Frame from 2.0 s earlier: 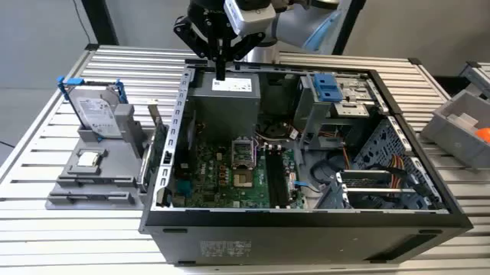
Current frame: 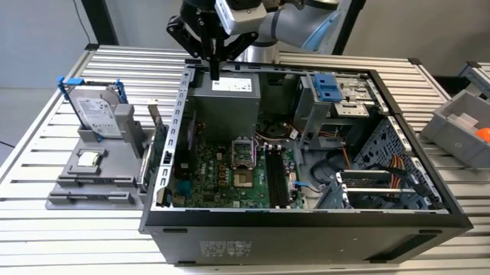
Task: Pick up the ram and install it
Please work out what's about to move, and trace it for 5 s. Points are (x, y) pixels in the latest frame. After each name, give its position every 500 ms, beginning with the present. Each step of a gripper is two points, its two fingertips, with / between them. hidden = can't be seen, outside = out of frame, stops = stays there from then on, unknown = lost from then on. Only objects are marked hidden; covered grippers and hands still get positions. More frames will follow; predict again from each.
gripper: (216, 77)/(216, 77) (212, 77)/(212, 77) (208, 77)/(208, 77) (204, 77)/(204, 77) (200, 77)/(200, 77) (195, 76)/(195, 76) (191, 76)/(191, 76) (186, 76)/(186, 76) (182, 76)/(182, 76) (178, 76)/(178, 76) (173, 76)/(173, 76)

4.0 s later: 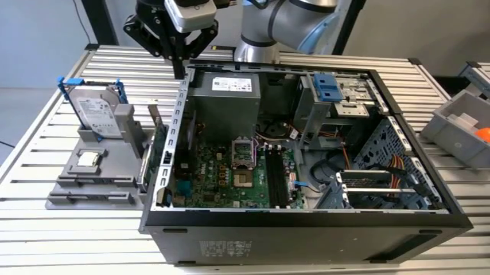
gripper: (182, 76)/(182, 76) (178, 76)/(178, 76) (173, 76)/(173, 76) (169, 76)/(169, 76) (165, 76)/(165, 76) (161, 75)/(161, 75) (157, 75)/(157, 75) (155, 75)/(155, 75) (152, 75)/(152, 75) (149, 75)/(149, 75) (146, 76)/(146, 76)

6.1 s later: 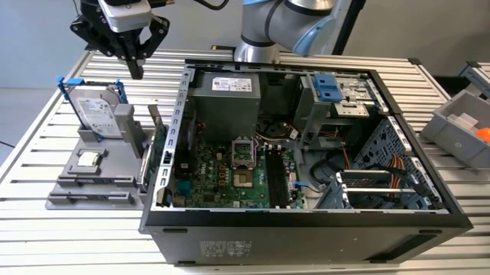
gripper: (140, 76)/(140, 76) (135, 76)/(135, 76) (132, 76)/(132, 76) (128, 76)/(128, 76) (123, 76)/(123, 76) (118, 75)/(118, 75) (113, 75)/(113, 75) (109, 75)/(109, 75) (104, 75)/(104, 75) (100, 75)/(100, 75) (97, 75)/(97, 75)

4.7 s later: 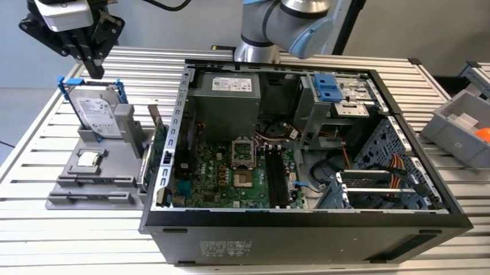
gripper: (99, 75)/(99, 75) (95, 75)/(95, 75) (92, 75)/(92, 75) (88, 75)/(88, 75) (83, 75)/(83, 75) (82, 75)/(82, 75) (82, 75)/(82, 75) (81, 77)/(81, 77) (80, 79)/(80, 79) (78, 82)/(78, 82) (77, 84)/(77, 84)

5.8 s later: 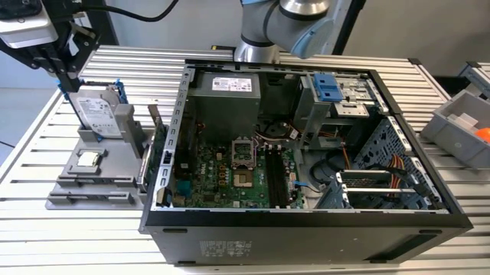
gripper: (75, 88)/(75, 88) (73, 91)/(73, 91) (71, 94)/(71, 94) (68, 97)/(68, 97) (64, 99)/(64, 99) (61, 103)/(61, 103) (58, 107)/(58, 107) (55, 111)/(55, 111) (52, 114)/(52, 114) stops

